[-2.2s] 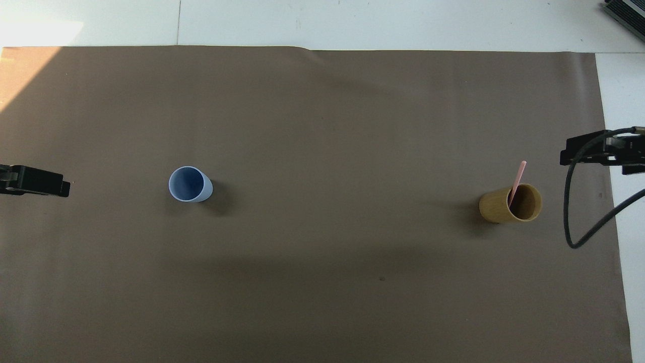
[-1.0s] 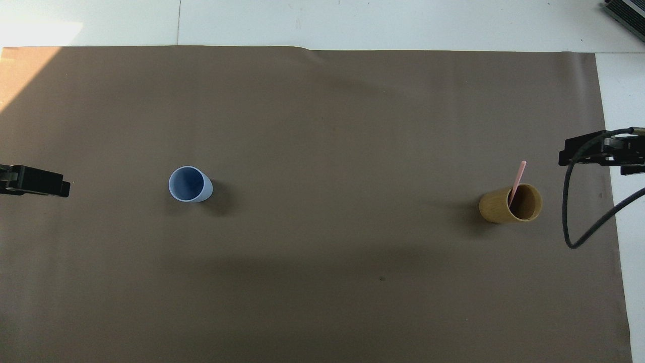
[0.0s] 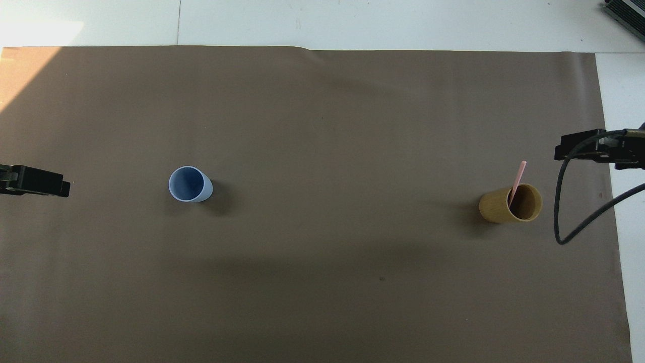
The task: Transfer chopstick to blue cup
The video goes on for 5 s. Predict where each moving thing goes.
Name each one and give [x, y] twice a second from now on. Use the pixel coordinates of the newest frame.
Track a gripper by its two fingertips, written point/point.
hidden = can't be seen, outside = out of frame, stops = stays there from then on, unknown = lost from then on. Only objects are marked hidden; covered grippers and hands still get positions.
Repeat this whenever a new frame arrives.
blue cup: [190, 185] [190, 185] [190, 185] [190, 185] [190, 185] [190, 185] [190, 185] [190, 185] [194, 179] [232, 177] [292, 182]
robot's left gripper: [64, 189]/[6, 187] [64, 189]/[6, 187] [64, 189]/[6, 187] [64, 189]/[6, 187] [79, 186]/[23, 188] [163, 184]/[117, 188] [183, 176]/[144, 182] [192, 183]/[161, 187] [184, 182]/[182, 183] [220, 177]/[218, 177] [280, 184]/[278, 184]
robot's right gripper: [618, 161]/[560, 153] [619, 161]/[561, 152] [619, 158]/[561, 150] [619, 159]/[561, 150] [617, 159]/[560, 151] [617, 159]/[560, 150] [617, 157]/[559, 149] [610, 158]/[554, 150] [603, 152]/[549, 145] [604, 150]/[549, 143] [578, 135]/[527, 136]

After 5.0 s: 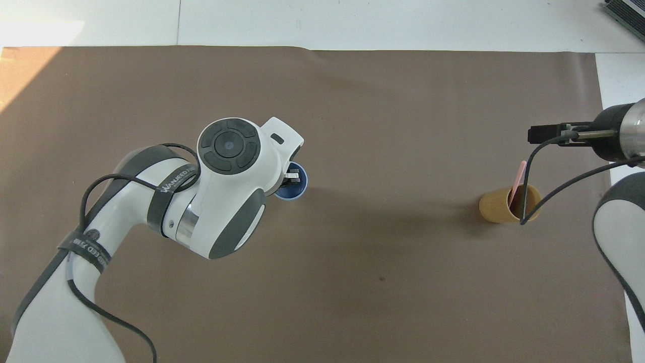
blue cup: [289, 181] [318, 188] stops
pink chopstick: [515, 188] [515, 188] [513, 189] [517, 191] [523, 177] [459, 141] [356, 166] [324, 181] [318, 188] [319, 181] [319, 170]
robot's left gripper: [278, 184]/[276, 184] [308, 192]/[306, 192] [321, 184]/[301, 188] [289, 170]/[248, 173] [184, 170]/[139, 166] [115, 174]/[66, 168] [64, 181]/[5, 174] [63, 184]/[6, 180] stops
robot's right gripper: [580, 135]/[529, 135] [543, 146]/[500, 155] [528, 155]/[507, 163] [525, 164]/[522, 166] [576, 117]/[571, 119] [475, 109]/[470, 110] [371, 127]/[366, 129] [329, 149]/[325, 151] [328, 155]/[323, 157] [338, 150]/[319, 156] [389, 134]/[340, 144]

